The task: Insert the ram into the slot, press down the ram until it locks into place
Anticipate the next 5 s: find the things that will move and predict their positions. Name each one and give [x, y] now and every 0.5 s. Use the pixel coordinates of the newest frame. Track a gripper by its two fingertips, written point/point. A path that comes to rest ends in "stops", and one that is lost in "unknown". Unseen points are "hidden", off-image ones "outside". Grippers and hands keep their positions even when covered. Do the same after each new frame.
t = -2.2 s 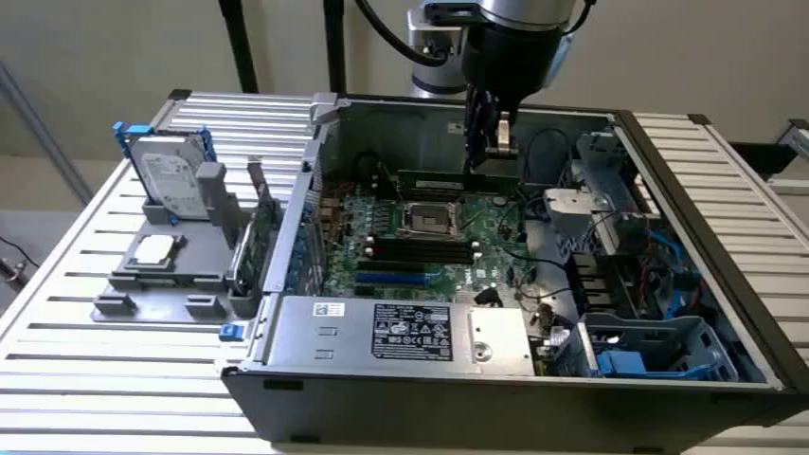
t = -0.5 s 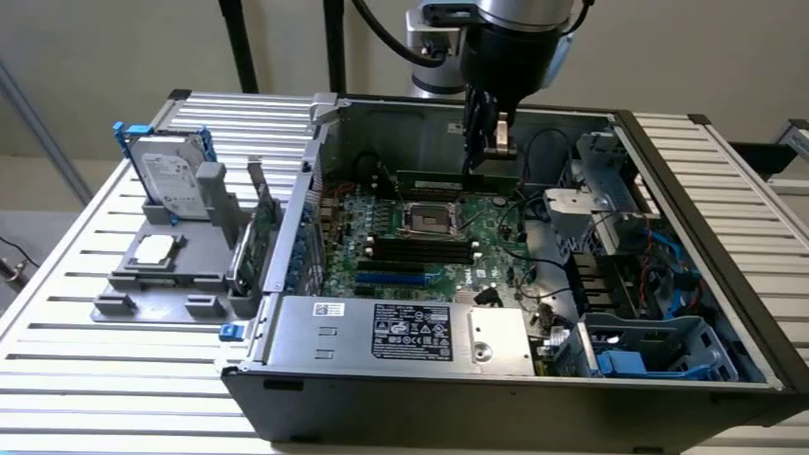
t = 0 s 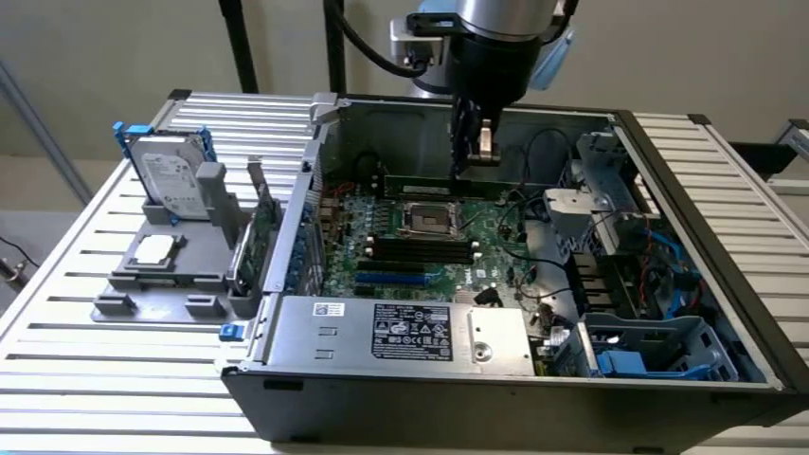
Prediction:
green RAM stick: [444, 187] [435, 191] [432, 196] [432, 201] [431, 207] [431, 212] [431, 219] [430, 224] [429, 229] [429, 234] [427, 238]
gripper: [457, 181]/[457, 182] [446, 185]/[446, 186] [445, 189]/[445, 191] [443, 194]/[444, 196] [442, 200]/[443, 201] [442, 205]/[442, 207] [441, 211]/[441, 212] [440, 216]/[441, 218] [439, 221]/[439, 223] [438, 226]/[438, 228] [437, 231]/[437, 232]

